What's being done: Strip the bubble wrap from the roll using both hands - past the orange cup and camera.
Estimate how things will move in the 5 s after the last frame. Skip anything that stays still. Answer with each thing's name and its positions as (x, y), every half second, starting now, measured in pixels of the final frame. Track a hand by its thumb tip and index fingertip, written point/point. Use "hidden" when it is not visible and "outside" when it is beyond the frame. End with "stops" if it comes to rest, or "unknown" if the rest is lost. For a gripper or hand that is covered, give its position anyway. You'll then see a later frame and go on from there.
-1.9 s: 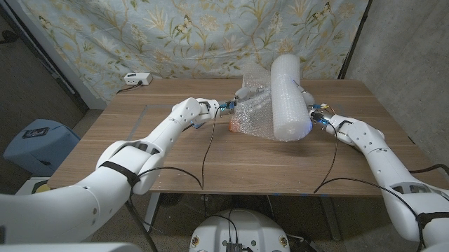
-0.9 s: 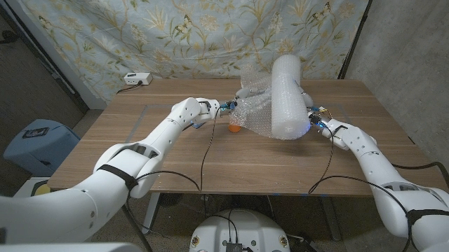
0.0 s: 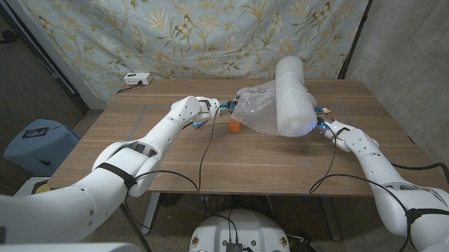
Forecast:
right robot hand: (300, 80)/(288, 88) (303, 80)/(291, 87) (304, 79)/(293, 87) (305, 79)/(292, 87) (305, 80)/(291, 87) (305, 80)/(290, 88) (306, 81)/(289, 89) (307, 83)/(290, 90) (309, 84)/(291, 90) stops

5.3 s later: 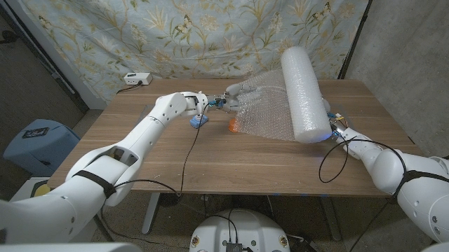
bubble wrap roll: (288, 99) (288, 99) (288, 100) (288, 101) (285, 102) (283, 103) (281, 105) (280, 105) stops
left robot hand: (256, 88)/(260, 92) (255, 89)/(258, 93) (254, 89)/(258, 93) (252, 88)/(255, 93) (249, 87)/(252, 92) (246, 88)/(249, 93) (243, 88)/(246, 93) (239, 87)/(242, 92) (237, 87)/(239, 92) (234, 87)/(237, 92) (231, 87)/(234, 92)

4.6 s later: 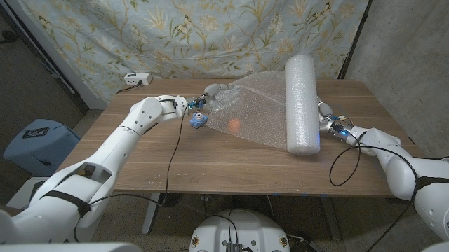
bubble wrap roll: (278, 106) (277, 107) (275, 108) (274, 109) (272, 109) (271, 110) (270, 111) (269, 113) (268, 113) (266, 112) (263, 112)
left robot hand: (234, 87)/(236, 92) (230, 87)/(233, 92) (227, 87)/(230, 92) (224, 87)/(226, 92) (220, 87)/(223, 92) (216, 87)/(219, 92) (214, 87)/(217, 92) (211, 87)/(214, 92) (207, 88)/(210, 93) (203, 88)/(206, 93) (198, 87)/(201, 92)
right robot hand: (311, 92)/(296, 101) (311, 93)/(296, 101) (311, 94)/(295, 102) (310, 95)/(295, 103) (310, 96)/(295, 105) (310, 98)/(295, 106) (310, 99)/(295, 108) (310, 100)/(295, 109) (309, 100)/(294, 109) (308, 100)/(293, 109) (305, 99)/(290, 109)

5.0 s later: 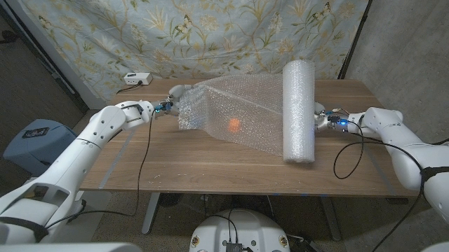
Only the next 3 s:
bubble wrap roll: (263, 112) (260, 111) (256, 110) (254, 110) stops
left robot hand: (198, 87)/(201, 92) (194, 85)/(197, 90) (188, 85)/(192, 90) (184, 84)/(187, 89) (181, 84)/(185, 89) stops
right robot hand: (305, 99)/(290, 109) (302, 97)/(288, 107) (300, 97)/(286, 107) (299, 96)/(285, 106) stops

